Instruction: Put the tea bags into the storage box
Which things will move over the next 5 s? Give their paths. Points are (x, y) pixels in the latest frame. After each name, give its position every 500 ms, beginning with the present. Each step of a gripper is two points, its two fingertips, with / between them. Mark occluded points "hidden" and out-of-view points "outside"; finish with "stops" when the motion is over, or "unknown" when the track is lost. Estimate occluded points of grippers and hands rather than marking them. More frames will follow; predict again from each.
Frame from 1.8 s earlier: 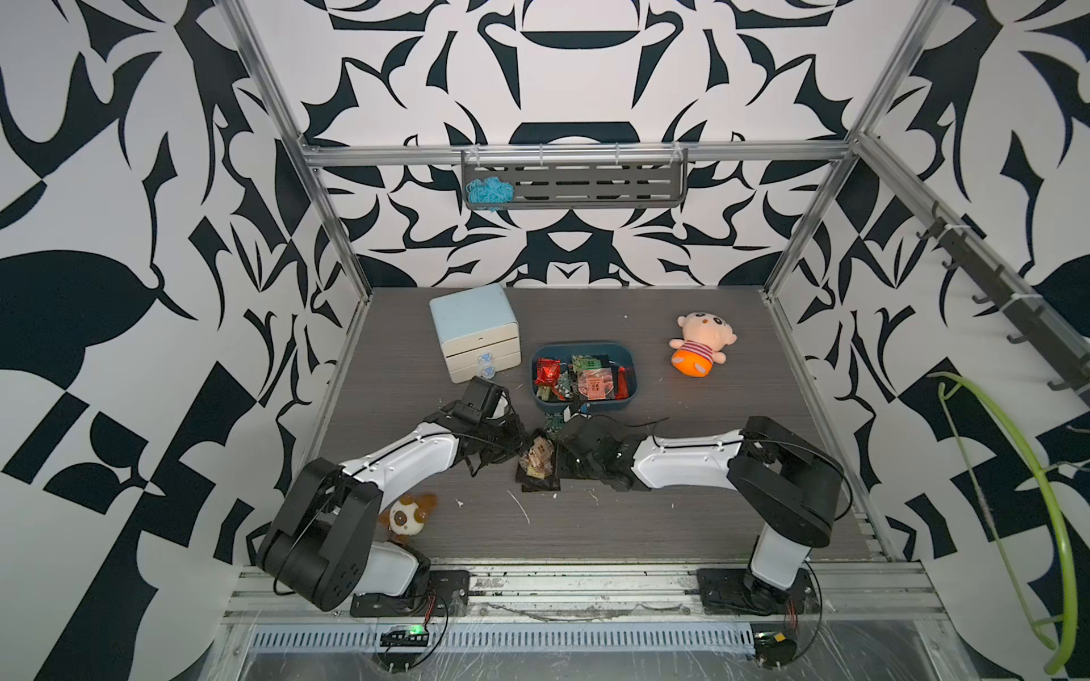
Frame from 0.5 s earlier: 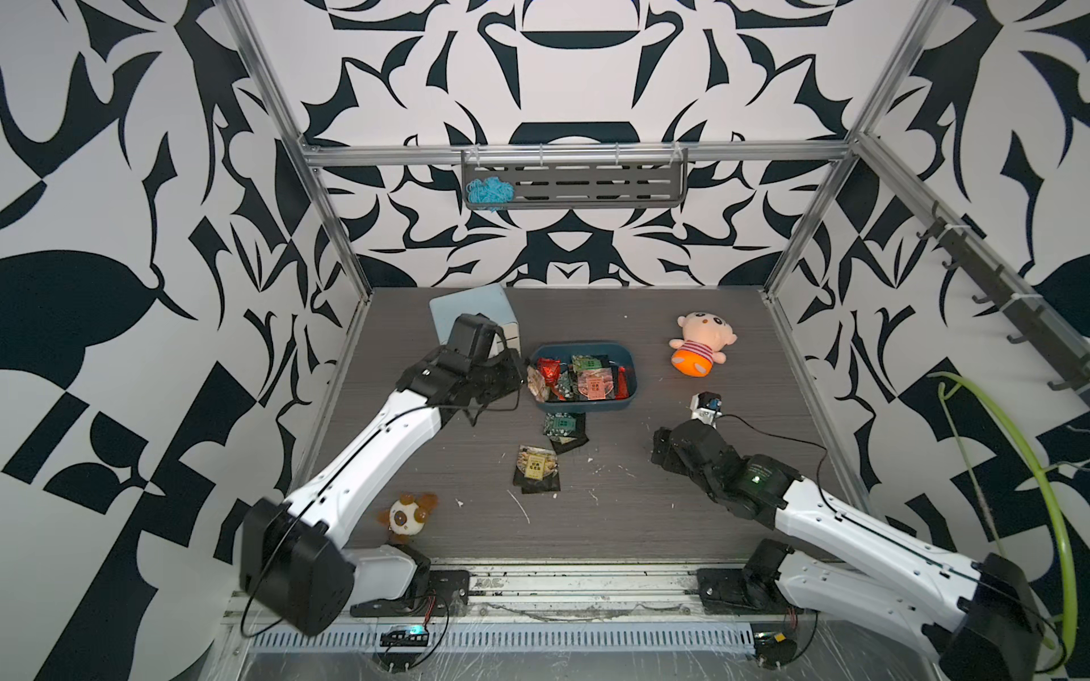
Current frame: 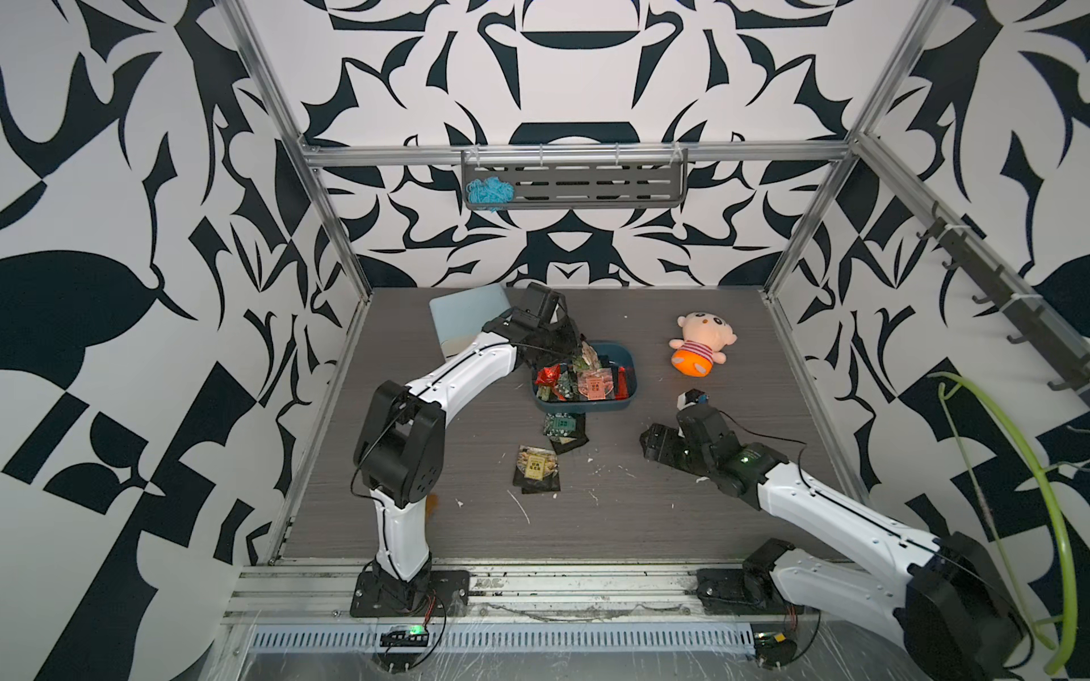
beige patterned tea bag: (586, 359) (589, 370) (589, 382) stops
black tea bag with yellow label: (538, 468) (538, 468) (538, 468) (538, 468) (538, 468) (538, 468) (538, 468) (538, 468) (540, 468) (528, 441) (548, 398)
robot's left gripper: (579, 345)/(580, 345) (581, 359)/(582, 358) (544, 370)/(568, 361) (514, 420)/(538, 413) (509, 474)/(528, 468) (509, 481)/(528, 474) (512, 483)/(530, 476) (523, 470)/(537, 464) (531, 472)/(537, 470) (522, 457)/(523, 457) (540, 394)/(541, 394)
robot's right gripper: (639, 437)/(667, 447) (625, 439)/(650, 448) (626, 439)/(649, 447) (598, 460)/(618, 461) (562, 477)/(568, 477) (542, 468)/(547, 467) (547, 464)/(550, 465) (547, 465)/(550, 465) (548, 466)/(552, 466) (570, 450)/(584, 451) (627, 438)/(668, 444)

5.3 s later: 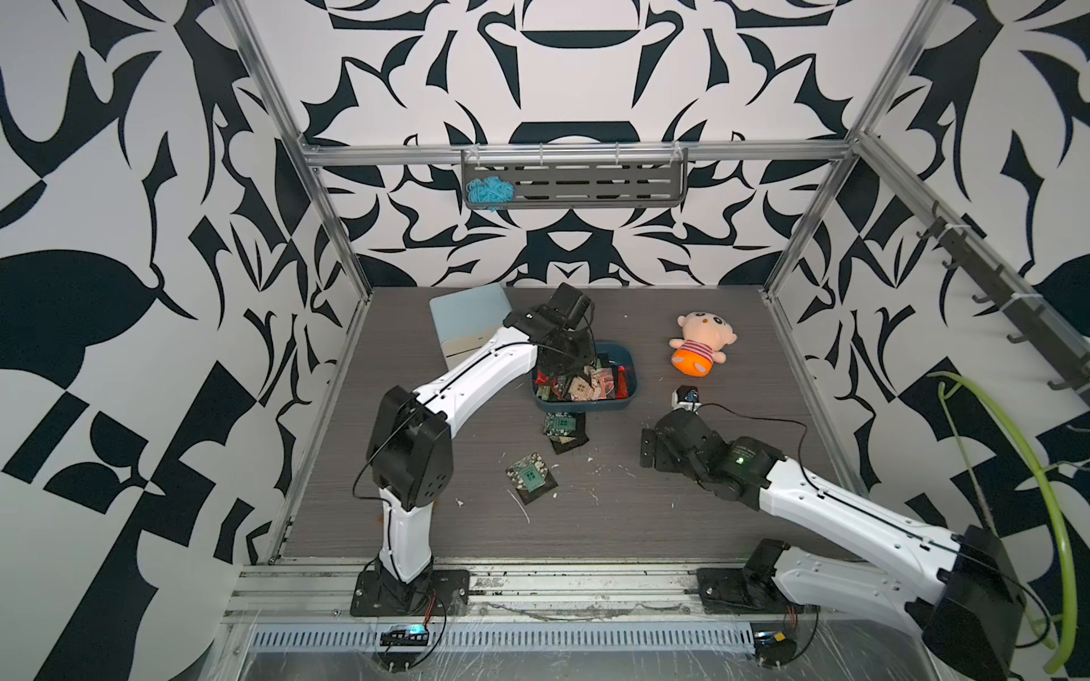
black tea bag with yellow label: (591, 364) (598, 369) (588, 380) stops
black tea bag with green label: (531, 478) (531, 478) (531, 478) (531, 478) (531, 478) (531, 478) (531, 478) (531, 478) (530, 473) (529, 449) (556, 373)
robot's left gripper: (582, 364)/(582, 364) (593, 366)/(594, 366) (574, 388)/(582, 385) (532, 380)/(559, 374) (490, 466)/(516, 457) (494, 482)/(514, 471) (501, 483)/(519, 472) (513, 483)/(523, 476) (526, 476)/(526, 475) (517, 453)/(518, 453) (558, 361)/(559, 361)
robot's right gripper: (640, 440)/(684, 445) (646, 434)/(690, 435) (647, 431)/(691, 434) (615, 438)/(653, 439) (556, 465)/(586, 461) (532, 472)/(540, 471) (540, 473)/(541, 473) (541, 472)/(541, 472) (540, 472)/(540, 472) (564, 453)/(582, 450) (663, 424)/(685, 428)

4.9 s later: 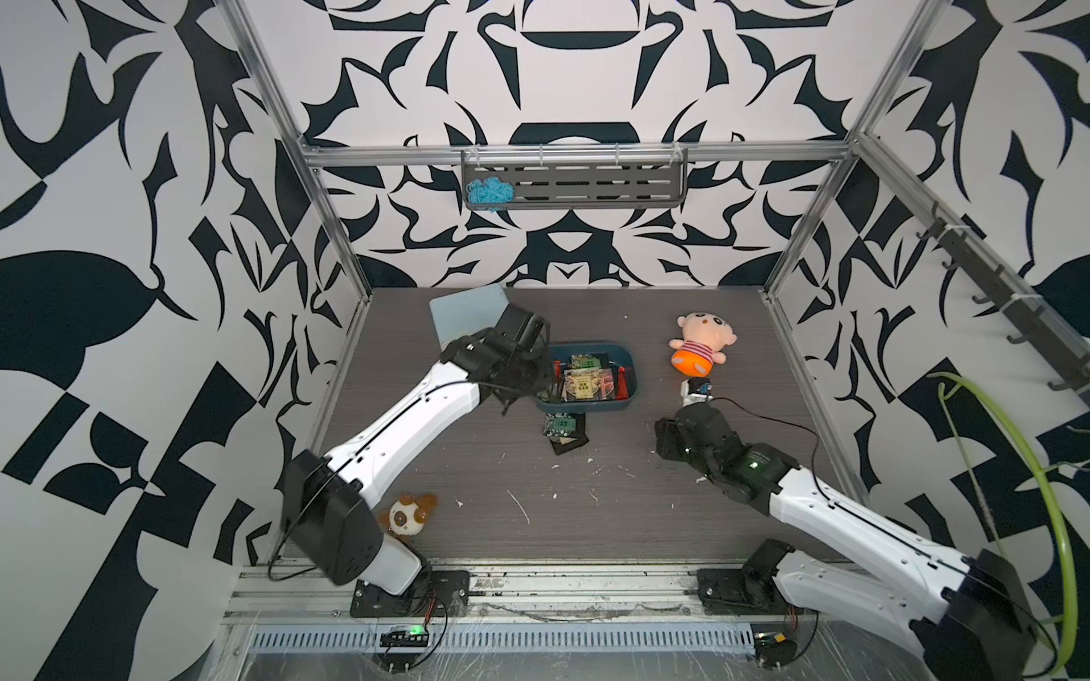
black tea bag with green label: (547, 381) (586, 351) (592, 368) (591, 377) stops
robot's left gripper: (545, 379)/(546, 379) (588, 345)/(589, 345) (576, 371)/(577, 371) (559, 361)/(577, 355) (502, 391)/(518, 382) (519, 439)/(532, 428) (536, 439)/(546, 430) (545, 434)/(553, 426) (551, 432)/(557, 425) (555, 431)/(556, 430) (545, 443)/(546, 442)
robot's right gripper: (652, 425)/(674, 428) (659, 429)/(681, 435) (647, 427)/(667, 433) (647, 428)/(666, 438) (647, 414)/(661, 429) (600, 425)/(612, 434) (580, 418)/(586, 421) (577, 422)/(582, 424) (577, 423)/(581, 424) (577, 424)/(582, 426) (588, 422)/(597, 425)

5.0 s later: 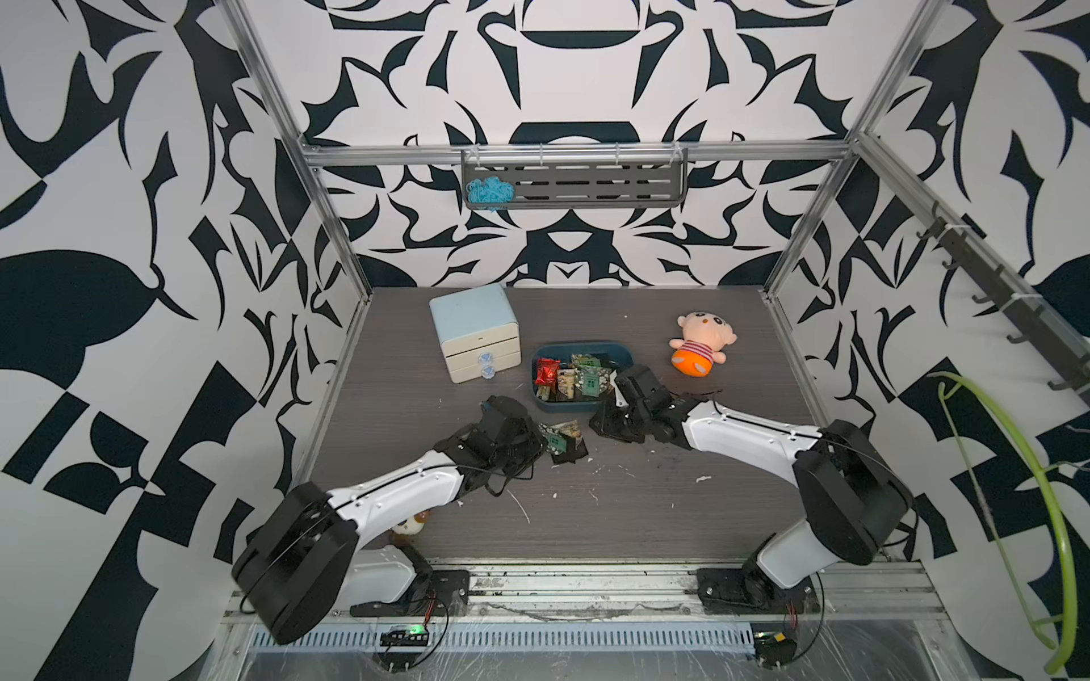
black tea bag with green label: (554, 441) (550, 393) (589, 371) stops
robot's left gripper: (545, 443)/(546, 442) (540, 394)/(541, 393) (581, 350)/(582, 350) (584, 363)/(585, 363) (527, 369)/(550, 363) (516, 411)/(530, 404) (543, 433)/(547, 430) (552, 445)/(554, 444) (559, 442)/(560, 441) stops
robot's right gripper: (588, 422)/(597, 425) (614, 416)/(635, 422) (625, 427)/(646, 433) (622, 429)/(644, 435) (627, 424)/(650, 429) (626, 417)/(646, 425) (605, 441)/(622, 447) (584, 442)/(600, 447) (579, 440)/(595, 444) (574, 441)/(582, 443) (581, 444)/(581, 444)

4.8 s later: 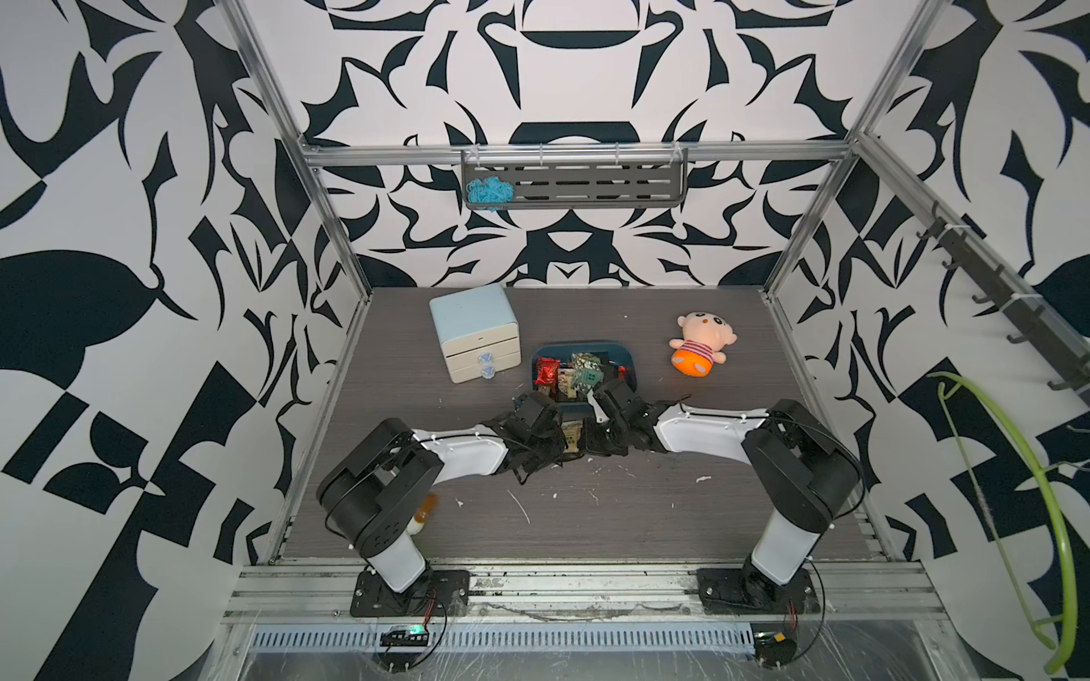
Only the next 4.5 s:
black tea bag with yellow label: (571, 439) (602, 431) (622, 361) (598, 359) (581, 368) stops
robot's left gripper: (562, 449)/(564, 448) (550, 426)/(560, 422) (495, 422)/(534, 408) (469, 427)/(509, 410) (464, 420)/(506, 407) (468, 372)/(519, 378) (422, 371)/(471, 367) (398, 390)/(444, 381) stops
robot's right gripper: (576, 444)/(576, 444) (604, 441)/(604, 441) (636, 367)/(636, 367) (592, 371)/(592, 371) (587, 363)/(609, 370) (654, 350)/(693, 350) (701, 398)/(746, 401) (705, 393)/(749, 398) (693, 395)/(736, 397) (694, 389)/(737, 391)

